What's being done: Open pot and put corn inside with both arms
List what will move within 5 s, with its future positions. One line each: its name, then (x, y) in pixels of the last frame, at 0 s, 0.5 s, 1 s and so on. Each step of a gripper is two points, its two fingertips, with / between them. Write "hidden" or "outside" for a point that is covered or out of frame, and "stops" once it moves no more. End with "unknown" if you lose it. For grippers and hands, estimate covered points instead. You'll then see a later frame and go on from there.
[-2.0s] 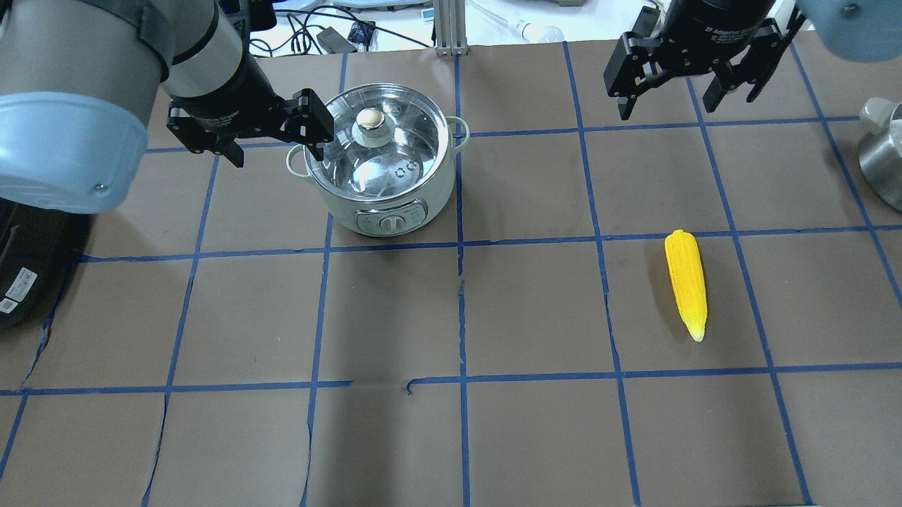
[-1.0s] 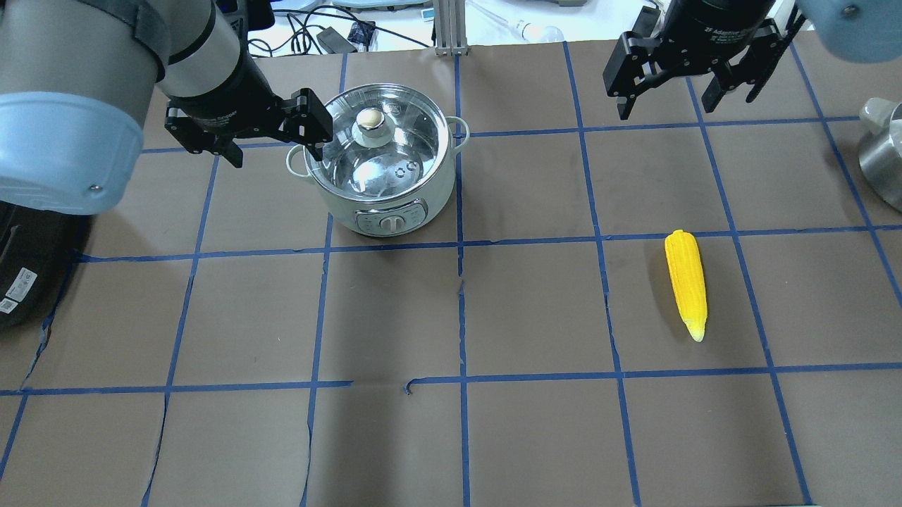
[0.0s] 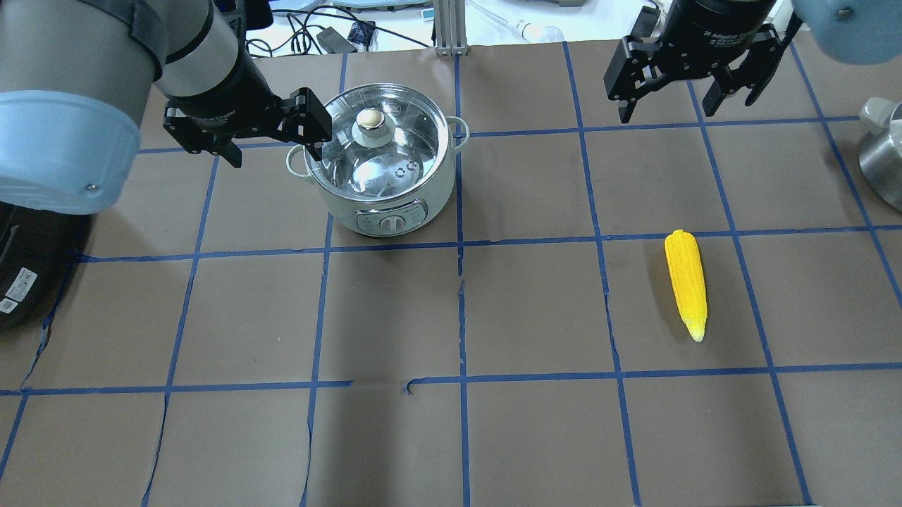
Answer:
glass pot lid: (378, 139) (378, 139) (378, 139) (378, 139) (378, 139) (378, 139) (378, 139) (378, 139) (374, 139) (309, 108) (217, 146)
robot's left gripper: (243, 161)/(315, 154) (242, 161)/(315, 154) (240, 161)/(313, 154) (239, 160)/(311, 153) (255, 147)/(322, 140) (295, 94)/(353, 82) (336, 105)/(389, 93) (352, 117)/(397, 110) (360, 115)/(386, 111) (296, 85)/(323, 81) (183, 117)/(208, 118)
robot's right gripper: (626, 116)/(703, 111) (627, 113)/(704, 107) (655, 112)/(732, 108) (684, 139)/(757, 138) (691, 168)/(758, 170) (668, 222)/(725, 225) (660, 256)/(713, 257) (659, 262)/(711, 261) (663, 265)/(703, 263) (665, 263)/(699, 262) (671, 262)/(692, 261)

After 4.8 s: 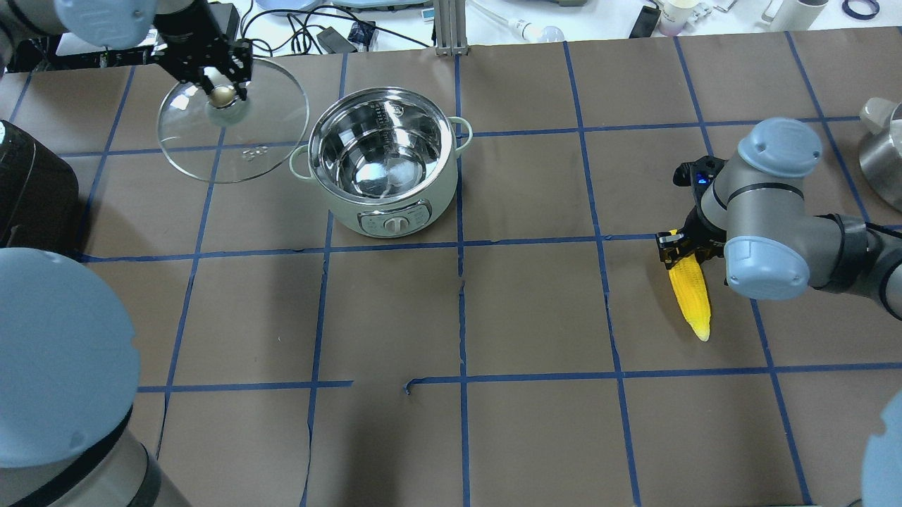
glass pot lid: (233, 120) (190, 190) (193, 231) (197, 242) stops
yellow corn cob: (688, 284) (688, 268) (659, 196) (560, 143) (449, 115) (392, 125) (382, 142) (378, 154) (375, 159) stops
robot's left gripper: (217, 96)/(243, 95) (169, 168)/(192, 170) (177, 215)/(198, 216) (171, 221)/(209, 224) (153, 197)/(199, 202) (139, 143)/(196, 152) (140, 132)/(208, 142) (163, 143)/(236, 137) (184, 150)/(255, 142) (196, 151)/(268, 145) (197, 154)/(269, 149)
robot's right gripper: (668, 263)/(694, 262) (671, 248)/(689, 247) (646, 171)/(664, 168) (546, 117)/(565, 116) (435, 80)/(454, 80) (383, 98)/(402, 99) (373, 116)/(392, 117) (364, 123)/(397, 125) (361, 103)/(415, 104) (470, 90)/(529, 87) (606, 120)/(676, 111)

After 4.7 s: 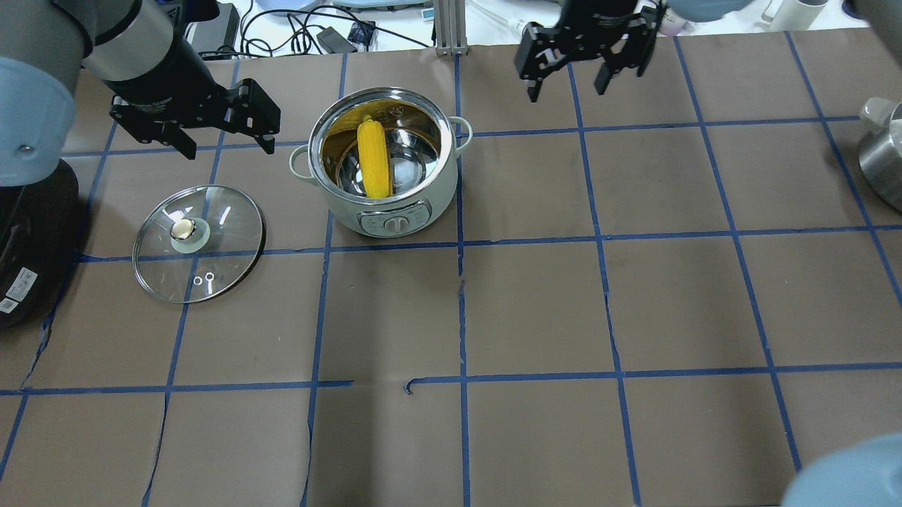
robot's right gripper: (531, 97)/(592, 92) (621, 133)/(694, 123) (635, 144)/(711, 131) (642, 115)/(720, 103) (637, 100)/(715, 89) (636, 96)/(715, 89) (635, 94)/(714, 90) (624, 99)/(704, 97) (622, 102)/(702, 100) (621, 107)/(700, 104) (622, 113)/(700, 111)

